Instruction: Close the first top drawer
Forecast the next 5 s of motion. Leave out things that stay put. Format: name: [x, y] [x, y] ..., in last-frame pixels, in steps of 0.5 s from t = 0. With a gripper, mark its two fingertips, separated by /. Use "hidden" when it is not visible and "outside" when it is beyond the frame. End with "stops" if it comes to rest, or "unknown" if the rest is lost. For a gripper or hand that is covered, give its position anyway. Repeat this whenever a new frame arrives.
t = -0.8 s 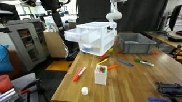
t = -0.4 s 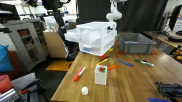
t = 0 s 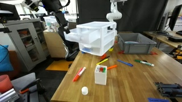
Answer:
translucent white plastic drawer: [83, 35] [83, 35] [83, 35] [83, 35] [83, 35] [83, 35] [85, 34] [88, 33] [90, 32] [94, 31] [96, 30]
gripper: [69, 33]/[66, 31] [71, 33]/[65, 32] [72, 34]/[68, 33] [68, 37]/[68, 37] [68, 37]/[68, 37] [71, 37]/[71, 36] [72, 35]/[72, 35] [75, 33]/[74, 33] [76, 32]/[76, 32] [80, 31]/[80, 31] [82, 31]/[82, 31]

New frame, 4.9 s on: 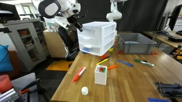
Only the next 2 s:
gripper: [82, 31]/[82, 31] [81, 30]/[81, 30] [83, 40]/[83, 40] [76, 39]/[76, 39] [71, 38]/[66, 35]

